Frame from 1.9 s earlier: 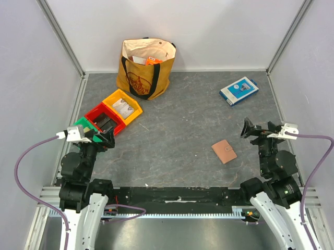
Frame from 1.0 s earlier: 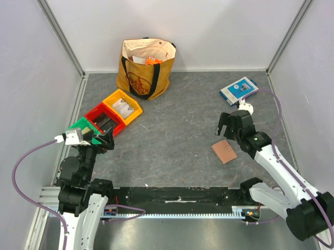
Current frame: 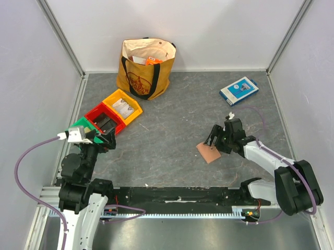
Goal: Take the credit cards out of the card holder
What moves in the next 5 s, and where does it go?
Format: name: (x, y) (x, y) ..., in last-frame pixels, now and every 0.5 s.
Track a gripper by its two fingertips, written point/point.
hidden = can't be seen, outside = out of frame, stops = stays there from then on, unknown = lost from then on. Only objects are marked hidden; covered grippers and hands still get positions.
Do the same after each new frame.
brown leather card holder: (208, 152) (188, 157) (188, 157) (183, 156) (183, 156) (184, 156) (183, 157) (185, 157) stops
robot's left gripper: (96, 129)/(113, 127) (119, 131)/(133, 129) (153, 152)/(165, 150) (164, 158)/(174, 156) (170, 157)/(180, 156) (174, 157)/(180, 156) (176, 156)/(176, 156) (176, 156)/(176, 156) (173, 157)/(182, 155) (178, 155)/(178, 155) (178, 155)/(178, 155)
robot's right gripper: (205, 144)/(216, 149) (186, 152)/(197, 154) (190, 159)/(199, 160) (186, 160)/(193, 160) (186, 153)/(194, 152) (183, 156)/(191, 154) (184, 155)/(194, 152) (186, 154)/(192, 152) (187, 154)/(190, 153) (188, 153)/(191, 152) (190, 152)/(192, 152)

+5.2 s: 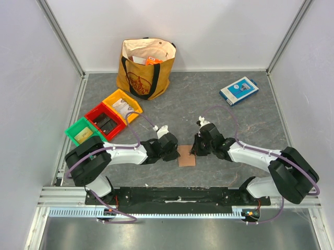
brown leather card holder: (186, 156) (184, 156) (183, 157) (181, 156) (180, 154) (180, 153) (179, 153) (178, 153) (177, 154) (178, 153) (180, 151)
robot's left gripper: (178, 155)/(178, 155) (173, 157)/(176, 156) (171, 158)/(179, 155) (173, 157)/(180, 154) (177, 154)/(177, 154) (176, 154)/(176, 154) (175, 154)/(175, 154) (174, 153)/(174, 153) (173, 154)/(173, 154) (174, 153)/(174, 153) (173, 151)/(175, 150)
robot's right gripper: (190, 152)/(190, 152) (196, 151)/(197, 151) (190, 155)/(191, 155) (186, 155)/(187, 155) (182, 155)/(190, 153) (179, 151)/(187, 148) (180, 152)/(185, 150) (189, 147)/(189, 147) (193, 149)/(196, 148) (189, 150)/(193, 149) (192, 152)/(192, 152)

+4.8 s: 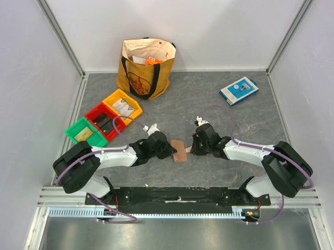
robot's left gripper: (175, 151)/(175, 151) (162, 151)/(175, 148) (173, 149)/(189, 154) (175, 150)/(189, 158) (175, 150)/(189, 157) (175, 149)/(190, 156) (174, 147)/(189, 153) (172, 145)/(183, 149) (161, 137)/(168, 137) (161, 142)/(161, 142) (163, 144)/(163, 144)
robot's right gripper: (192, 151)/(192, 151) (194, 149)/(194, 149) (194, 148)/(194, 148) (194, 149)/(194, 149) (195, 150)/(195, 150) (195, 151)/(195, 151) (194, 151)/(194, 151) (193, 151)/(193, 151) (193, 152)/(193, 152) (194, 146)/(197, 147) (185, 135)/(189, 135)

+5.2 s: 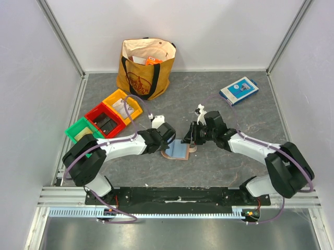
robot's left gripper: (163, 145)/(163, 145) (159, 147)/(163, 146) (174, 139)/(177, 139) (168, 153)/(168, 153) (169, 152)/(169, 152) (170, 153)/(170, 153) (171, 153)/(171, 153) (171, 153)/(171, 153) (170, 154)/(170, 154) (165, 155)/(165, 155) (166, 155)/(166, 155)
robot's right gripper: (182, 142)/(184, 142) (185, 151)/(187, 151) (185, 151)/(187, 151) (184, 151)/(186, 151) (182, 150)/(185, 150) (181, 148)/(184, 148) (182, 145)/(185, 145) (181, 148)/(185, 148) (183, 148)/(186, 148) (182, 149)/(185, 149) (180, 150)/(183, 150)

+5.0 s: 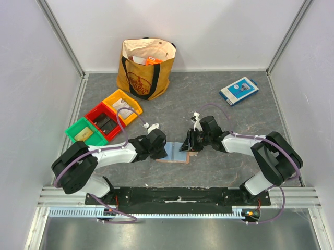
robot's left gripper: (166, 155)/(166, 155) (164, 155)/(164, 155) (163, 155)/(163, 155) (165, 155)/(165, 155) (165, 156)/(165, 156) (158, 156)/(159, 155) (159, 150)/(161, 150) (161, 150)/(162, 150) stops
robot's right gripper: (180, 150)/(183, 150) (180, 145)/(184, 146) (182, 149)/(186, 149) (180, 149)/(184, 149) (171, 144)/(174, 144) (169, 146)/(173, 146) (167, 146)/(170, 146) (167, 148)/(171, 148) (171, 150)/(175, 150) (172, 151)/(174, 151) (176, 150)/(176, 150)

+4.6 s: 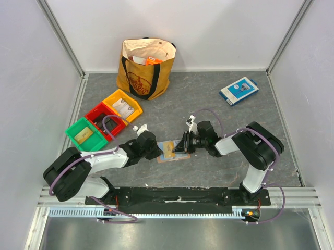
gold credit card: (169, 149) (173, 149) (178, 146) (183, 139) (184, 131) (179, 131) (178, 131) (174, 131) (168, 135) (168, 144) (168, 138)
robot's left gripper: (162, 152)/(162, 152) (162, 152)/(162, 152) (162, 152)/(162, 152) (155, 152)/(165, 147) (164, 144)/(172, 141) (173, 140)/(177, 139) (174, 136)/(177, 136) (168, 132)/(168, 132) (162, 141)/(162, 141) (164, 148)/(164, 148) (155, 135)/(163, 139)
robot's right gripper: (173, 151)/(173, 151) (177, 150)/(177, 150) (184, 148)/(184, 148) (187, 143)/(187, 143) (188, 135)/(188, 135) (183, 134)/(183, 134) (181, 136)/(181, 136) (182, 136)/(183, 136) (181, 132)/(186, 125) (174, 145)/(174, 139) (171, 135)/(171, 135)

